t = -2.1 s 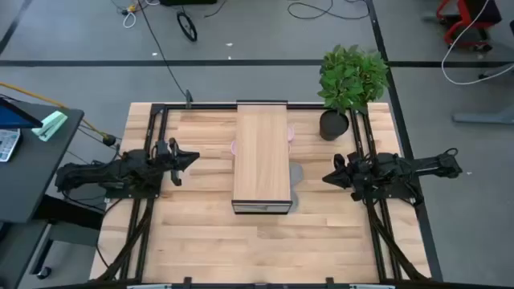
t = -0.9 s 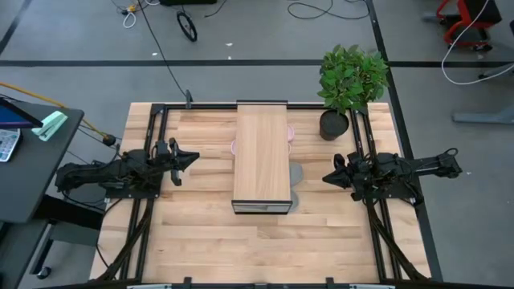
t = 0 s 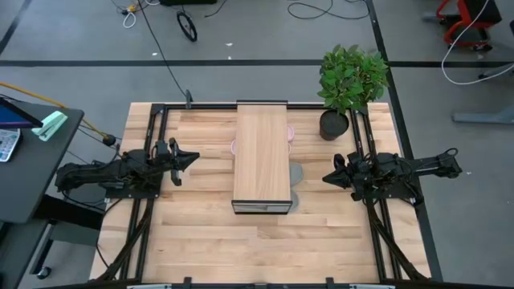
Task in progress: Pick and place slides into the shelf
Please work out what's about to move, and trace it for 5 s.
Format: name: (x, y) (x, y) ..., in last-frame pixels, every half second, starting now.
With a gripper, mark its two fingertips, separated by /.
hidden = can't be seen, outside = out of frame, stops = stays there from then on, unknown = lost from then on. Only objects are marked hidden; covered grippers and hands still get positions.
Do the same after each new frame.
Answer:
robot's left gripper: (199, 154)/(200, 155) (199, 154)/(199, 156) (199, 154)/(200, 156) (199, 154)/(200, 155) (199, 154)/(200, 155) (198, 150)/(198, 152) (198, 151)/(199, 152) (200, 158)/(200, 159) (204, 165)/(204, 166) (206, 168)/(206, 170) (203, 157)/(204, 164)
robot's right gripper: (323, 180)/(323, 179) (323, 180)/(323, 180) (323, 180)/(323, 179) (323, 180)/(323, 179) (323, 179)/(323, 178) (322, 170)/(322, 169) (322, 167)/(322, 166) (320, 166)/(320, 165) (317, 162)/(317, 161) (314, 163)/(315, 160) (313, 165)/(319, 161)

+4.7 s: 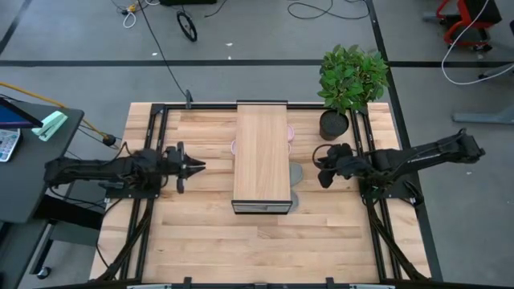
robot's left gripper: (205, 163)/(206, 167) (203, 153)/(204, 161) stops
robot's right gripper: (314, 164)/(317, 160) (312, 165)/(320, 162) (307, 168)/(317, 165) (303, 168)/(312, 166) (301, 169)/(308, 170) (301, 169)/(307, 169) (301, 169)/(306, 170) (300, 169)/(306, 170) (298, 171)/(304, 172) (295, 171)/(301, 171) (300, 171)/(300, 171)

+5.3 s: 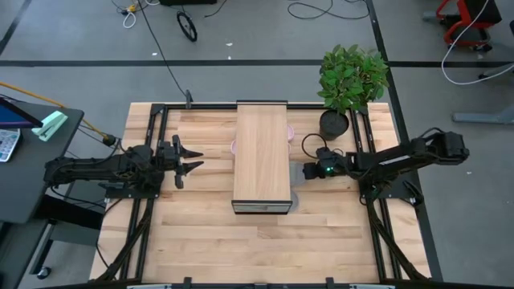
gray slide sandal: (279, 173) (287, 173) (296, 170) (305, 166) (315, 162) (323, 158) (321, 155) (319, 151) (311, 144) (302, 137) (292, 129)
robot's right gripper: (303, 170)/(304, 170) (309, 169)/(310, 169) (316, 169)/(317, 168) (329, 156)/(330, 156) (344, 155)/(346, 154) (349, 148)/(350, 148) (347, 148)/(348, 147) (345, 141)/(346, 141) (347, 124)/(348, 123) (339, 124)/(340, 123) (322, 126)/(323, 125)

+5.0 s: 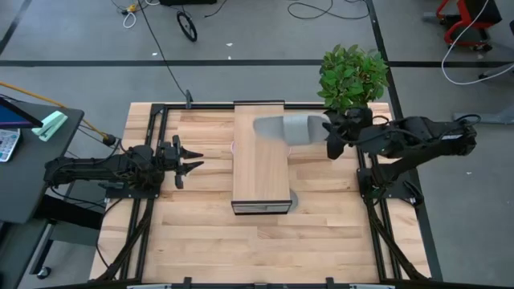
gray slide sandal: (292, 129) (282, 152) (275, 175) (271, 179) (267, 180) stops
robot's left gripper: (203, 156)/(204, 162) (202, 152)/(203, 158) (201, 150)/(202, 157) (202, 151)/(203, 158) (202, 151)/(203, 158) (202, 152)/(203, 159) (203, 156)/(203, 163) (203, 168)/(202, 175) stops
robot's right gripper: (322, 126)/(323, 125) (315, 148)/(316, 147) (308, 169)/(309, 169) (302, 176)/(303, 176) (297, 173)/(298, 173) (298, 175)/(299, 175) stops

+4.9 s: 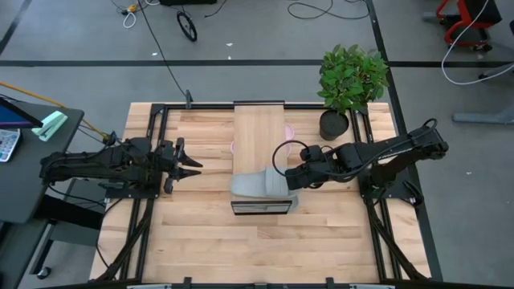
robot's left gripper: (203, 166)/(201, 172) (203, 166)/(201, 172) (203, 167)/(201, 173) (203, 167)/(201, 173) (203, 167)/(201, 173) (203, 167)/(201, 173) (203, 167)/(201, 173) (203, 168)/(201, 174) (204, 168)/(204, 173) (203, 176)/(202, 181) (206, 179)/(205, 184)
robot's right gripper: (299, 179)/(300, 178) (299, 179)/(300, 179) (298, 180)/(299, 180) (298, 180)/(299, 180) (297, 181)/(301, 180) (297, 181)/(304, 179) (297, 183)/(306, 180) (316, 178)/(325, 176) (328, 184)/(337, 182) (327, 194)/(332, 193) (316, 198)/(319, 198)

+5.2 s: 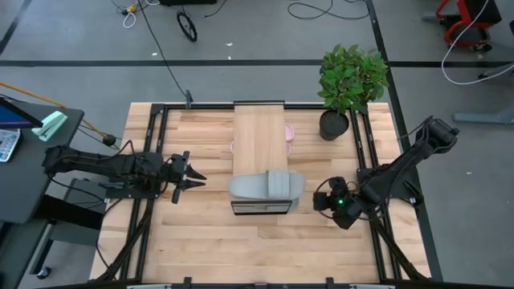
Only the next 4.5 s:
gray slide sandal: (267, 201) (267, 201) (267, 201) (267, 201) (267, 201) (268, 200) (270, 199) (276, 196) (292, 188) (305, 181)
robot's right gripper: (313, 201)/(317, 201) (306, 199)/(309, 199) (299, 202)/(305, 202) (296, 201)/(301, 201) (294, 200)/(300, 201) (292, 198)/(299, 199) (295, 200)/(296, 200) (306, 198)/(307, 198) (323, 185)/(324, 185) (337, 179)/(338, 178)

